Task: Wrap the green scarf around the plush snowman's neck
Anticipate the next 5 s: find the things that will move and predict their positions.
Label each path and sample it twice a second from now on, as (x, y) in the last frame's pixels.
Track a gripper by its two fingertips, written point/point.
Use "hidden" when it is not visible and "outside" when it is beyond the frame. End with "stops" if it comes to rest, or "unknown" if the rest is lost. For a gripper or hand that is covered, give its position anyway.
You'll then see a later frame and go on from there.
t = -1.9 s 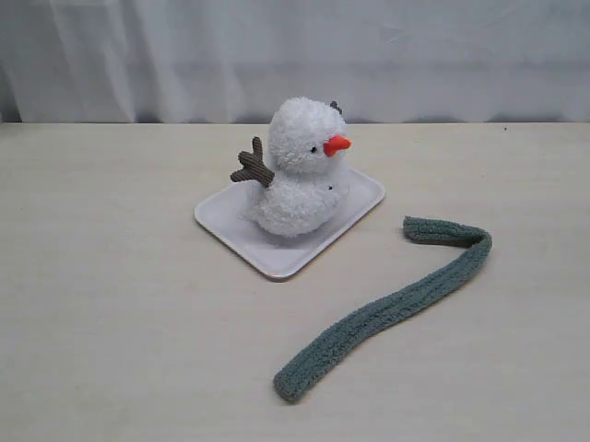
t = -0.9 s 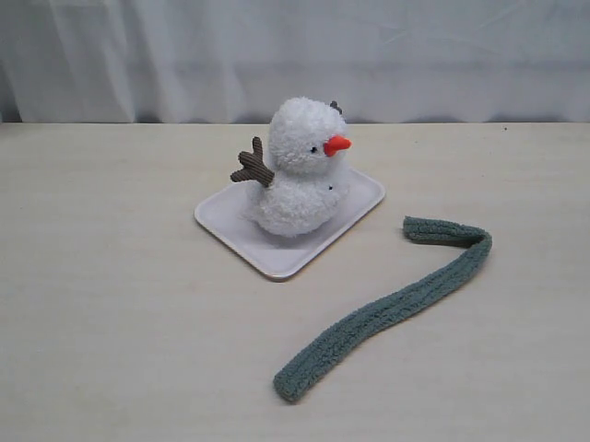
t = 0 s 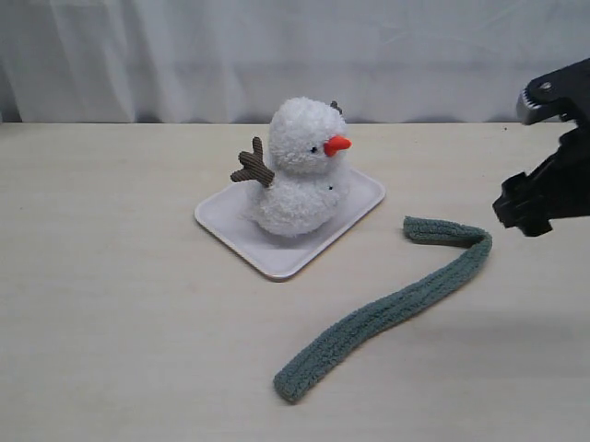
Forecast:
green scarf: (396, 305) (396, 305) (396, 305) (397, 303) (431, 271) (515, 200) (529, 139) (439, 96) (318, 92) (294, 106) (287, 113)
robot's right gripper: (498, 213)/(563, 183) (440, 223)/(480, 183) (436, 254)/(461, 209) (444, 238)/(446, 234) (466, 139)/(468, 136) outside outside outside outside outside outside

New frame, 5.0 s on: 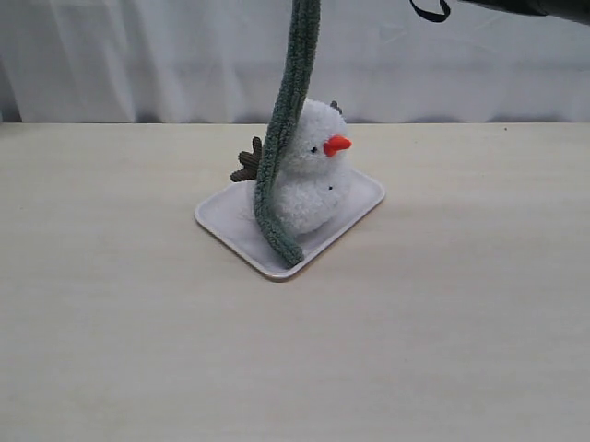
green scarf: (287, 113) (289, 115) (288, 126) (286, 144) (285, 152) (284, 158) stops
robot's right gripper: outside outside outside (367, 40)/(391, 31) (378, 79)/(425, 55) (526, 78)/(566, 60) (441, 128)/(469, 117) (403, 122)/(425, 121) (315, 144)/(330, 107) (303, 143)/(301, 100) (302, 139)/(300, 121)

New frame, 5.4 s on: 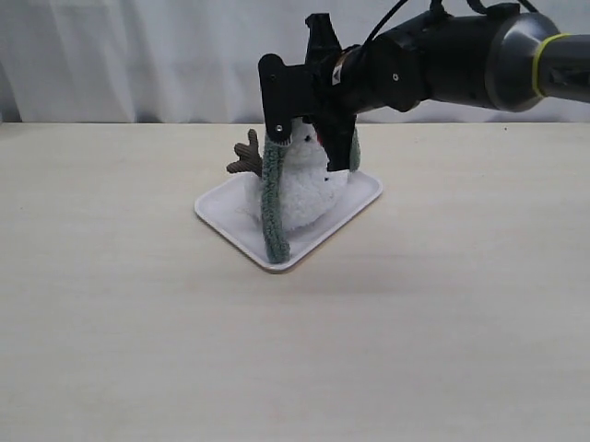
green scarf: (287, 162) (285, 152) (283, 143) (282, 139) (281, 140) (281, 141) stops
robot's right gripper: (299, 108)/(299, 104) (292, 81)/(291, 77) (270, 75)/(269, 71) (290, 93)/(289, 89) (291, 98)/(288, 52) (284, 69)/(310, 26) (419, 99)/(439, 98) (388, 123)/(402, 122) (354, 145)/(373, 130) (343, 151)/(362, 132) (349, 145)/(351, 143)

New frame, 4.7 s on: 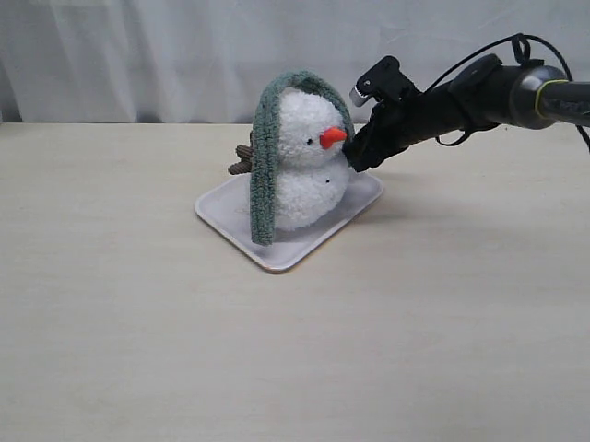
green scarf: (281, 141) (280, 148) (283, 164) (283, 169) stops
robot's right gripper: (343, 155)/(363, 136) (344, 134)/(346, 132) (360, 175)/(362, 173) (359, 189)/(360, 187) (361, 212)/(362, 211) (365, 223)/(384, 210) (334, 138)/(356, 134) (220, 215)/(263, 191) (233, 202)/(269, 189) (243, 195)/(282, 183) (246, 209)/(280, 199)

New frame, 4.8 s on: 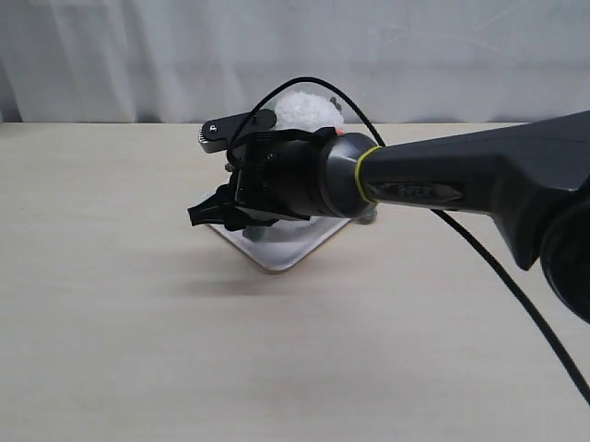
green scarf: (283, 171) (288, 167) (296, 163) (307, 162) (309, 164) (313, 177) (316, 180) (322, 177) (326, 176) (318, 179) (310, 183)
robot's right gripper: (240, 209)/(277, 199) (257, 201)/(261, 200) (281, 188)/(285, 186) (315, 181)/(318, 179) (314, 189)/(316, 186) (324, 214)/(326, 212) (326, 223)/(328, 220) (345, 217)/(346, 213) (351, 208)/(351, 204) (363, 236)/(370, 184) (337, 210)/(353, 166)

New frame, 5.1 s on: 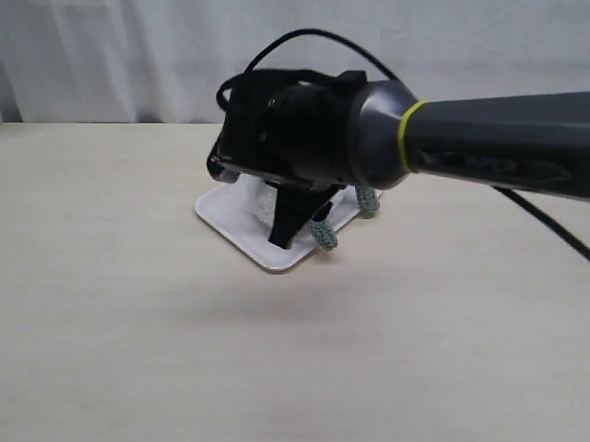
green scarf: (309, 183) (309, 183) (309, 183) (309, 183) (309, 183) (309, 183) (306, 187) (321, 190) (329, 191) stops
white plush snowman: (300, 167) (300, 167) (300, 167) (300, 167) (300, 167) (300, 167) (300, 167) (306, 170) (310, 171) stops
robot's right gripper: (318, 201)/(335, 165) (255, 141)/(278, 137) (254, 84)/(261, 84) (257, 114)/(261, 114) (279, 111)/(282, 110) (255, 172)/(276, 155) (269, 191)/(292, 172) (315, 188)/(317, 185) (334, 195)/(335, 192) (338, 195)/(340, 191) (321, 189)/(340, 155)

